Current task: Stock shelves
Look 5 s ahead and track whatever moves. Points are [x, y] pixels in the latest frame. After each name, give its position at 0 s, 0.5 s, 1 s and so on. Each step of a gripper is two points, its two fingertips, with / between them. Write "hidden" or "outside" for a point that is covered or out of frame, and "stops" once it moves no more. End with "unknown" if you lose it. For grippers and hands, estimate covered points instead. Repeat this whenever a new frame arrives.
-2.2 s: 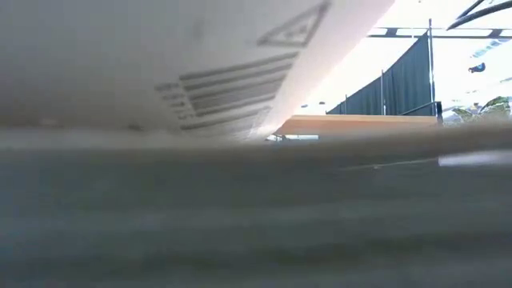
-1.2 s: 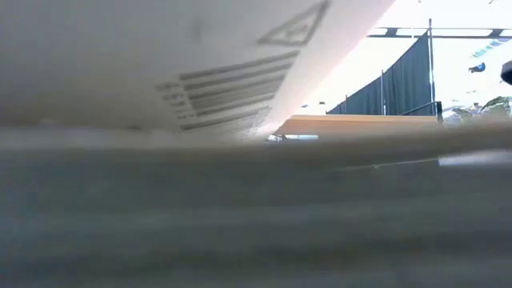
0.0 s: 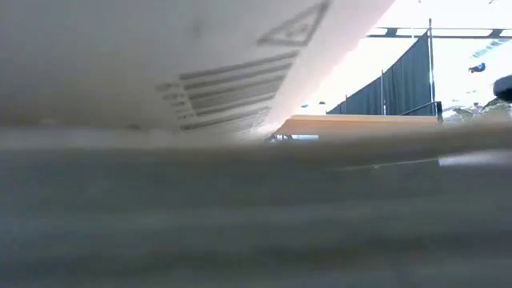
blue patterned tub: hidden hidden [399, 93] [397, 99] [402, 107] stops
gripper: outside outside [395, 99]/[410, 93] [394, 105]/[407, 98] [398, 106]/[409, 100] [390, 64]/[394, 56] outside outside outside outside outside

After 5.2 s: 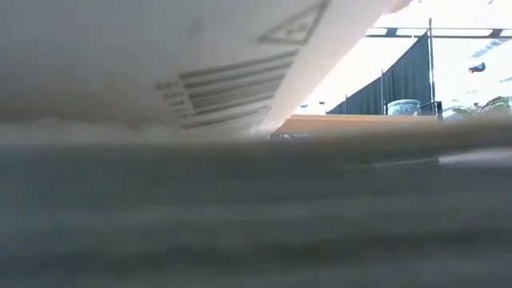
small orange cup: [395, 2] hidden [376, 108] [379, 110] [382, 112] stops
gripper: outside outside [370, 110]/[385, 106] [375, 113]/[387, 108] [377, 112]/[388, 108] [373, 98]/[382, 99] outside outside outside outside outside

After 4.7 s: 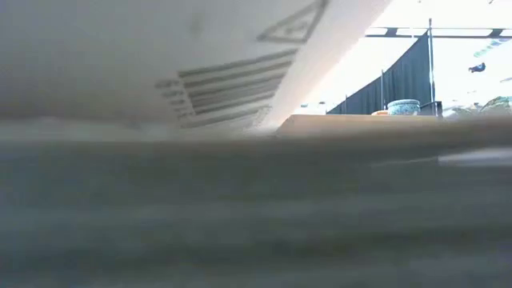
black metal bracket: hidden hidden hidden hidden hidden hidden hidden hidden hidden [335, 72] [326, 84]
white box with barcode: [180, 64] [180, 64] [180, 64] [180, 64] [180, 64] [180, 64] [178, 63] [169, 57] [160, 51] stops
gripper: outside outside outside outside outside outside [350, 158]/[370, 153] [340, 131]/[357, 128] [331, 103]/[345, 103] [333, 76]/[331, 71] [340, 90]/[341, 83]

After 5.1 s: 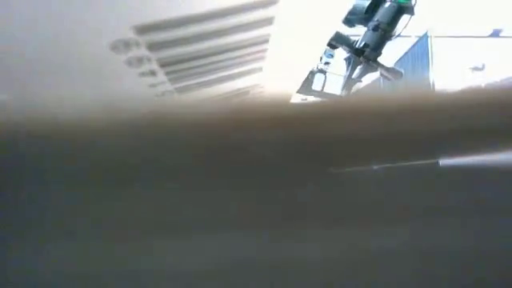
black metal bracket: [324, 87] [319, 98] stops
gripper: [342, 95]/[344, 88] [338, 102]/[346, 100] outside outside outside outside outside outside outside outside outside

